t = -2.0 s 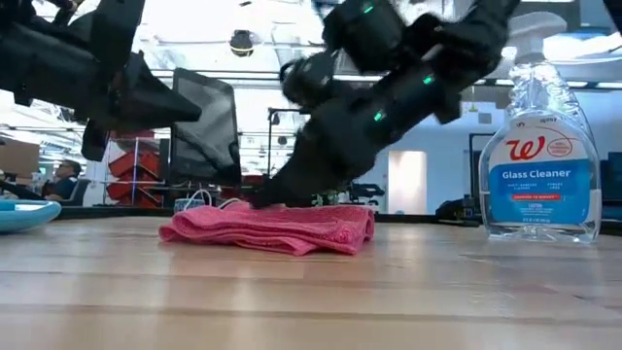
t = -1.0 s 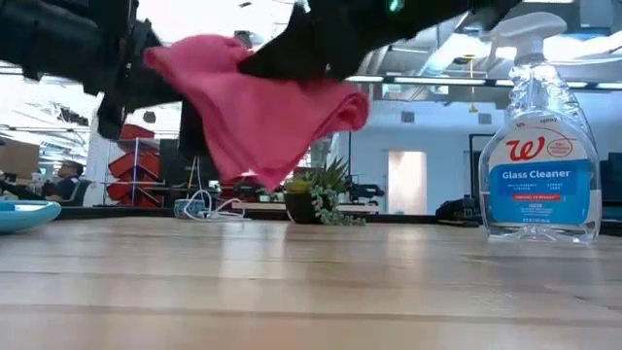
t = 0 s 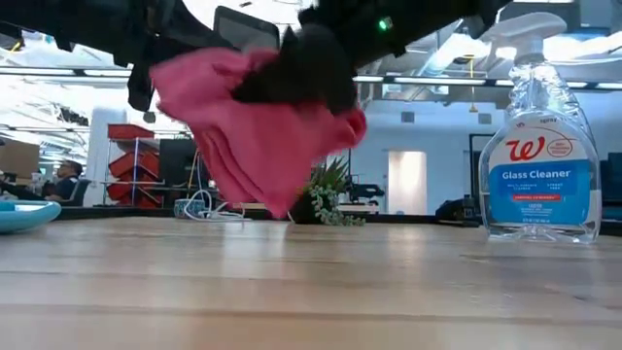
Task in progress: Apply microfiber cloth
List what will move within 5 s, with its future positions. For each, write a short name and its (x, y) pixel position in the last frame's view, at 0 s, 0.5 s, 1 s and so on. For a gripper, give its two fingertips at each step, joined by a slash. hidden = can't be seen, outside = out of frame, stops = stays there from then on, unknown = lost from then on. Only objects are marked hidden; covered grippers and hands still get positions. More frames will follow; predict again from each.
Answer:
pink microfiber cloth: (259, 122) (299, 76) (279, 58) (272, 54) (290, 97) (300, 144) (301, 151) (325, 169) (349, 187) (325, 158) (289, 118)
black smartphone: (247, 67) (245, 66) (245, 72) (243, 78) (243, 77) (246, 67) (249, 62) (249, 60) (249, 59) (246, 46) (242, 31)
left gripper: (242, 53)/(236, 59) (240, 52)/(234, 58) (239, 57)/(234, 63) (238, 63)/(232, 68) (237, 62)/(232, 68) (241, 52)/(235, 58) (243, 44)/(237, 50) (243, 43)/(238, 48) (244, 41)/(238, 47) (241, 30)/(235, 36) (237, 16)/(231, 22)
right gripper: (231, 94)/(241, 91) (269, 49)/(278, 49) (250, 30)/(260, 30) (246, 29)/(256, 29) (264, 71)/(274, 70) (271, 112)/(281, 109) (272, 121)/(281, 118) (293, 143)/(302, 140) (314, 165)/(322, 163) (294, 136)/(303, 134) (263, 94)/(273, 93)

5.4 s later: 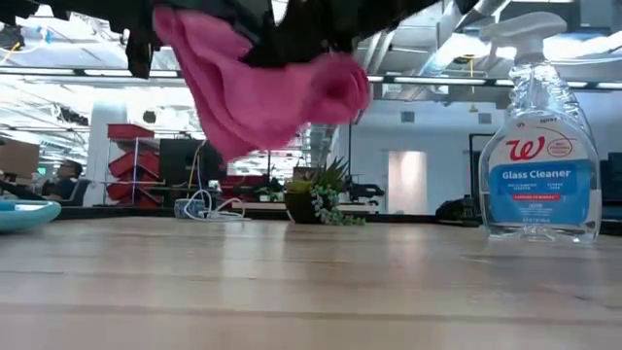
pink microfiber cloth: (260, 86) (338, 186) (367, 226) stops
black smartphone: (239, 19) (232, 22) (224, 21) (202, 8) (204, 5) hidden (306, 0) (316, 33) (333, 89) (346, 118) (354, 121)
left gripper: (233, 5)/(228, 11) (225, 7)/(221, 13) (216, 3)/(213, 9) outside (216, 0)/(212, 0) outside (292, 0)/(288, 0) (308, 18)/(300, 22) (335, 47)/(320, 59) (344, 79)/(331, 88) (349, 109)/(337, 108)
right gripper: (239, 60)/(249, 60) (303, 177)/(302, 167) (324, 139)/(324, 99) outside outside outside (316, 8)/(316, 0) (333, 35)/(331, 27) (363, 81)/(357, 72) (378, 103)/(371, 94) (383, 104)/(376, 96)

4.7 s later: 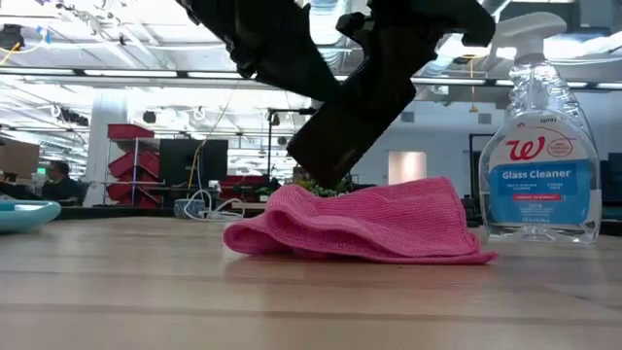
black smartphone: (351, 122) (357, 121) (359, 119) (346, 122) (320, 111) (292, 89) (286, 86) stops
left gripper: (342, 93)/(332, 97) (354, 119)/(340, 115) (357, 135)/(344, 131) (341, 147)/(332, 144) (317, 137)/(310, 137) (296, 117)/(288, 118) stops
right gripper: (381, 105)/(373, 97) (385, 103)/(377, 95) (388, 103)/(378, 95) (388, 57)/(400, 46) outside outside outside (555, 59)/(565, 47) (538, 49)/(545, 43) (525, 50)/(533, 47) (512, 50)/(520, 51)

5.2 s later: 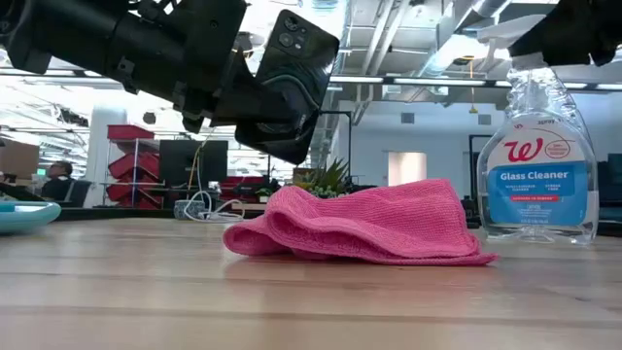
pink microfiber cloth: (365, 226) (360, 226) (355, 226) (352, 226) stops
black smartphone: (287, 87) (287, 86) (287, 85) (287, 85) (287, 86) (288, 87) (289, 89) (308, 66) (322, 52) stops
glass cleaner spray bottle: (536, 143) (559, 111) (581, 79) (593, 59) (589, 57) (581, 56) (575, 56) (570, 56) (539, 59) (520, 60) (514, 60)
left gripper: (294, 114)/(287, 116) (295, 113)/(287, 115) (295, 112)/(287, 113) (295, 111)/(288, 113) (295, 112)/(288, 114) (296, 113)/(288, 115) (297, 115)/(289, 116) (314, 93)/(307, 95) (329, 79)/(321, 82) stops

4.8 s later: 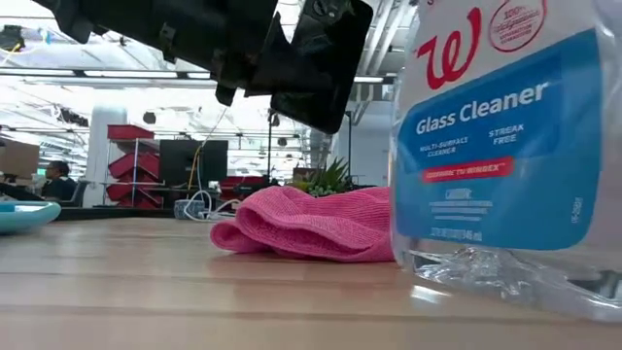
black smartphone: (322, 56) (324, 52) (330, 2) (342, 0) (344, 0) (341, 10) (340, 15) stops
glass cleaner spray bottle: (515, 60) (512, 60) (503, 66) (500, 68) (501, 68) (518, 81) (520, 85) (518, 81) (519, 88) (509, 118) (510, 124)
left gripper: (330, 84)/(323, 87) (330, 79)/(323, 82) (340, 23)/(332, 27) (354, 14)/(346, 17) (356, 12)/(348, 16) (352, 30)/(344, 32) (350, 37)/(342, 39) stops
right gripper: outside outside outside outside outside outside outside outside outside (483, 12)/(505, 8) (503, 28)/(505, 11)

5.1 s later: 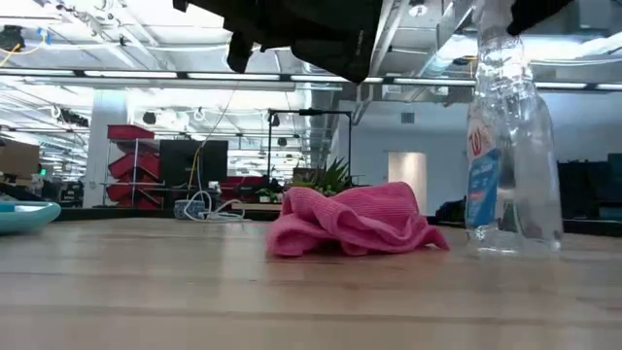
pink microfiber cloth: (354, 222) (354, 222) (356, 223) (377, 225) (375, 226) (378, 227) (381, 229) (383, 229) (383, 229) (377, 230) (362, 230)
black smartphone: (338, 15) (338, 23) (355, 130) (377, 154) (360, 124) (376, 108) (389, 86) (391, 89) (362, 119) (309, 119) (274, 130)
glass cleaner spray bottle: (511, 124) (514, 144) stops
left gripper: (348, 36)/(340, 38) (346, 45)/(338, 47) (368, 157)/(358, 157) (383, 183)/(373, 181) (367, 157)/(358, 157) (388, 144)/(378, 144) (401, 123)/(390, 124) (403, 126)/(393, 128) (374, 143)/(365, 144) (323, 129)/(315, 130) (289, 142)/(283, 138)
right gripper: (508, 32)/(505, 12) (536, 36)/(554, 8) outside (547, 23)/(564, 4) (535, 36)/(556, 12) (535, 35)/(556, 11) (535, 34)/(556, 10) (535, 34)/(556, 9) (519, 73)/(519, 55) (451, 161)/(429, 150) (338, 231)/(342, 214)

